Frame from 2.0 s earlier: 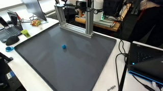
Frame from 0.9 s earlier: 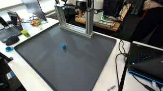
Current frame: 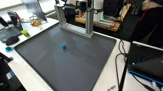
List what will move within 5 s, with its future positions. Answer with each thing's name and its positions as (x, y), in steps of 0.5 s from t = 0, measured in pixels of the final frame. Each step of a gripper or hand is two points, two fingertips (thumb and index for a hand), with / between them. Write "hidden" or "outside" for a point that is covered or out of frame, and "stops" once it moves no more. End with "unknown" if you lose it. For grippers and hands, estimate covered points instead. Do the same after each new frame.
gripper: outside outside outside/(88, 1) (76, 2)/(83, 4) (74, 2)/(82, 4) (74, 3)/(82, 5) (76, 6)/(84, 8) (76, 6)/(84, 7) (76, 6)/(84, 7) (78, 6)/(82, 7) (78, 6)/(82, 7)

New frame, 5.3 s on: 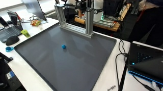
wooden hand roller: (80, 18) (79, 20) (75, 23) (71, 27) (69, 32) (67, 37) (65, 41) (63, 42) (63, 43) stops
human hand: outside outside (152, 2)/(148, 6) (148, 3)/(141, 10) outside outside outside outside outside outside (150, 1)/(148, 2)
gripper: (78, 6)/(82, 7) (76, 7)/(80, 8) (74, 7)/(78, 9) (66, 13)/(69, 15) (66, 15)/(69, 17) (63, 26)/(67, 28) (60, 29)/(63, 32) (58, 32)/(61, 34) (58, 32)/(61, 34) (58, 33)/(62, 35) (57, 33)/(61, 36)

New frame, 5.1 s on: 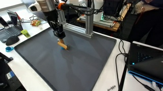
wooden hand roller: (62, 44) (61, 45) (61, 45) (62, 45) (64, 43) (65, 41) (64, 40) (62, 44) (62, 45) stops
gripper: (57, 34)/(61, 36) (56, 34)/(60, 37) (56, 35)/(59, 38) (56, 35)/(60, 37) (60, 35)/(63, 37) (62, 33)/(65, 35) (58, 30)/(61, 32) (55, 33)/(58, 35) (56, 35)/(59, 37) stops

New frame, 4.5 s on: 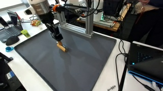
wooden hand roller: (61, 46) (62, 45) (63, 45) (66, 43) (66, 42) (64, 38) (62, 34) (63, 34) (63, 34) (61, 40) (60, 44)
gripper: (55, 36)/(58, 38) (56, 36)/(59, 38) (57, 35)/(60, 37) (60, 35)/(63, 37) (59, 34)/(62, 36) (53, 25)/(57, 26) (53, 21)/(59, 21) (56, 23)/(63, 22) (57, 24)/(63, 22) (54, 31)/(61, 29) (54, 37)/(59, 35)

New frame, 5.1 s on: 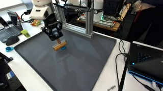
gripper: (54, 37)/(59, 35) (55, 38)/(59, 35) (55, 39)/(60, 36) (55, 38)/(60, 35) (55, 38)/(60, 36) (55, 39)/(60, 36) (55, 39)/(60, 36) (56, 39)/(61, 36) (58, 40)/(62, 37) (58, 40)/(62, 37) (56, 39)/(61, 36)

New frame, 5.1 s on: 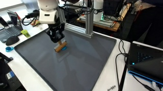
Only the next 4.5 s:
wooden hand roller: (60, 45) (60, 45) (60, 45) (61, 46) (62, 46) (63, 47) (63, 47) (62, 46) (61, 46) (59, 45)
gripper: (56, 39)/(61, 36) (56, 39)/(60, 36) (56, 39)/(60, 36) (58, 40)/(62, 37) (59, 40)/(64, 37) (60, 41)/(64, 37) (59, 40)/(63, 37) (58, 40)/(63, 37) (58, 40)/(62, 37) (56, 39)/(60, 36)

